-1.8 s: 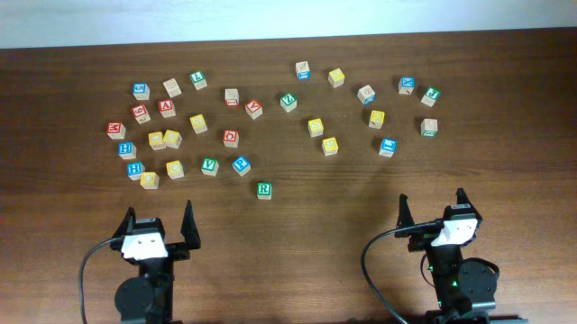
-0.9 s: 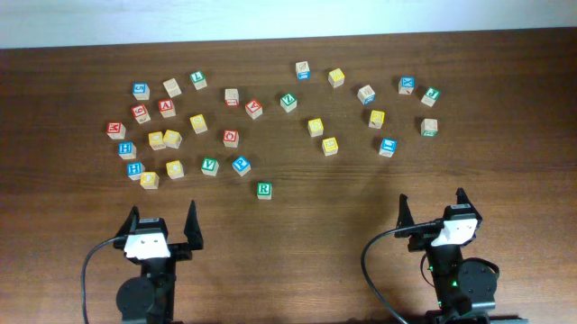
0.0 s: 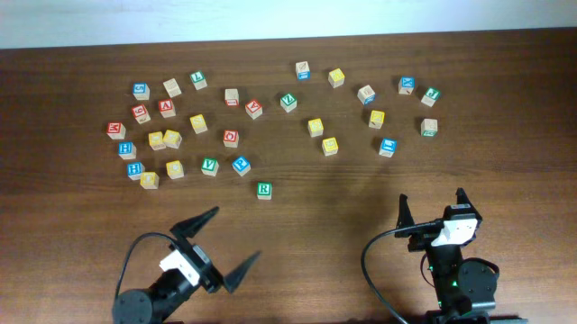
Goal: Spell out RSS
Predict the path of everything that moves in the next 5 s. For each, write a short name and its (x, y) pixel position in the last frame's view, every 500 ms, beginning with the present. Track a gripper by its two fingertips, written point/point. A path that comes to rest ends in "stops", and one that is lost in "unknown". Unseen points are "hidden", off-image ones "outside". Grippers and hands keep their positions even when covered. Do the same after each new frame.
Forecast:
green R block: (264, 190) (264, 190) (264, 190) (264, 190) (262, 191) (264, 198) (267, 206) (269, 213) stops
robot's left gripper: (212, 206)/(250, 239) (216, 156)/(250, 224) (205, 146)/(248, 158) (250, 197)/(279, 198) (255, 192)/(267, 192) (267, 219)/(276, 219) (263, 226)/(271, 226) (264, 214)/(273, 214) (261, 212)/(271, 211) stops

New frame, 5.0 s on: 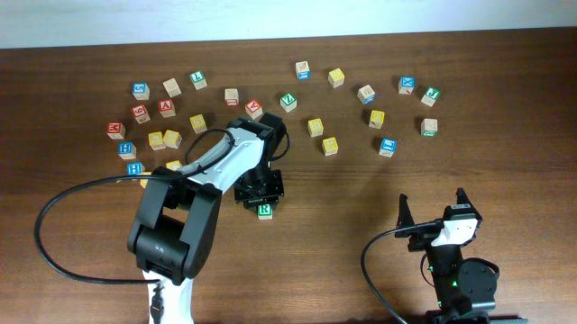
yellow S block: (198, 123) hidden (198, 123) (198, 123) (199, 123) (203, 118) (212, 121) (240, 155) (269, 189) (286, 210) (287, 211)
robot's left gripper: (258, 211)/(270, 210) (234, 171)/(256, 166) (150, 140)/(195, 128) (175, 107)/(201, 97) (190, 127)/(208, 121) (193, 126)/(202, 123) (214, 129)/(223, 125) (295, 207)/(305, 208) (281, 208)/(292, 208) (280, 212)/(291, 212) (225, 147)/(268, 137)

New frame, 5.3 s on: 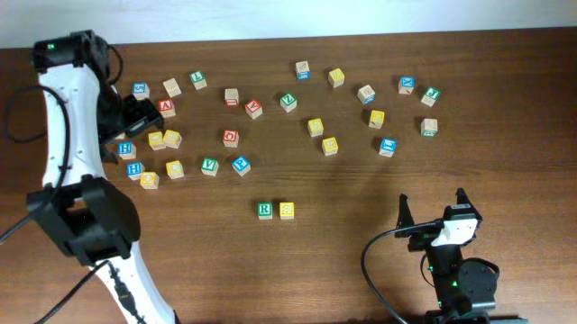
robot's right gripper: (403, 196)/(450, 191) (367, 225)/(396, 194) (382, 142)/(427, 112) (298, 118)/(334, 106) (305, 126)/(324, 121) (308, 129)/(316, 127) (338, 143)/(349, 142) (311, 206)/(324, 206) (309, 185)/(323, 195) (315, 207)/(325, 208) (312, 209)/(323, 208)

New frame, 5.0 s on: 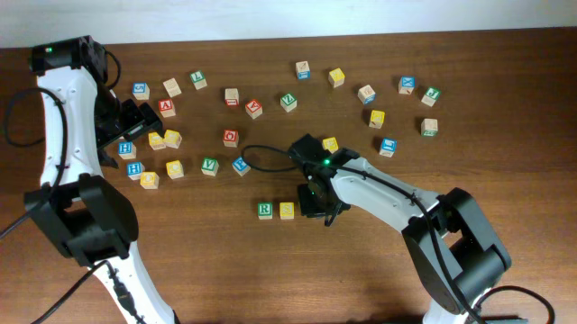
green R block: (265, 211) (265, 211) (265, 211) (265, 211) (265, 211) (265, 211) (272, 211) (278, 212) stops
yellow S block: hidden (321, 207) (321, 207) (321, 207) (321, 207) (321, 207) (321, 207) (319, 207) (313, 208) stops
robot's left gripper: (120, 166)/(160, 140) (120, 166)/(160, 140) (120, 166)/(160, 140) (143, 151)/(186, 129) (221, 203)/(221, 203) (248, 210)/(248, 210) (258, 212)/(258, 212) (267, 214)/(267, 214) stops
robot's right gripper: (311, 210)/(322, 209) (314, 185)/(339, 181) (400, 156)/(452, 169) (391, 152)/(439, 163) (379, 189)/(379, 189) (341, 196)/(341, 196) (339, 203)/(339, 203) (327, 205)/(328, 205) (323, 204)/(323, 204) (317, 207)/(317, 207) (317, 206)/(317, 206)

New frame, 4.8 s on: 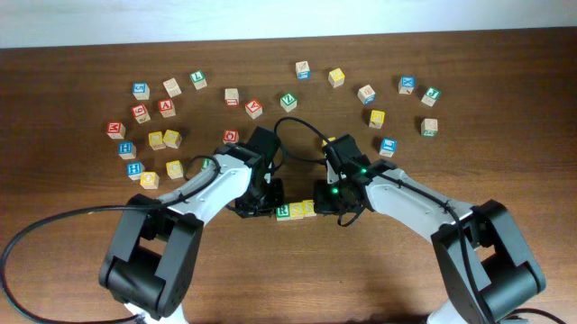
robot's left gripper: (272, 213)/(272, 213) (251, 204)/(251, 204) (248, 204)/(248, 204) (248, 205)/(249, 204) (248, 205)/(249, 204) (250, 205)/(250, 205) (257, 204)/(257, 204) (269, 209)/(269, 209) (269, 212)/(269, 212) (269, 211)/(269, 211) (238, 208)/(238, 208)
robot's right gripper: (318, 205)/(318, 205) (320, 187)/(320, 187) (311, 193)/(311, 193) (307, 194)/(307, 194) (307, 197)/(307, 197) (308, 202)/(308, 202) (339, 204)/(339, 204) (317, 218)/(317, 218) (316, 210)/(316, 210) (315, 209)/(315, 209) (329, 204)/(330, 204)

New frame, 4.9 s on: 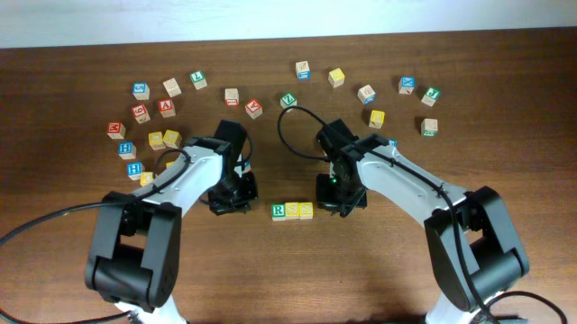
robot's left gripper: (246, 210)/(246, 210) (202, 191)/(227, 181) (199, 194)/(230, 182) (199, 194)/(230, 183) (199, 194)/(230, 183) (257, 209)/(257, 209) (267, 211)/(267, 211) (239, 210)/(241, 210) (197, 204)/(239, 191) stops
robot's right gripper: (328, 208)/(328, 208) (292, 181)/(293, 181) (287, 196)/(287, 196) (288, 197)/(288, 197) (287, 199)/(287, 199) (327, 206)/(327, 206) (313, 209)/(313, 209) (331, 196)/(344, 198) (412, 258)/(460, 256) (403, 214)/(448, 214) (389, 197)/(432, 189)

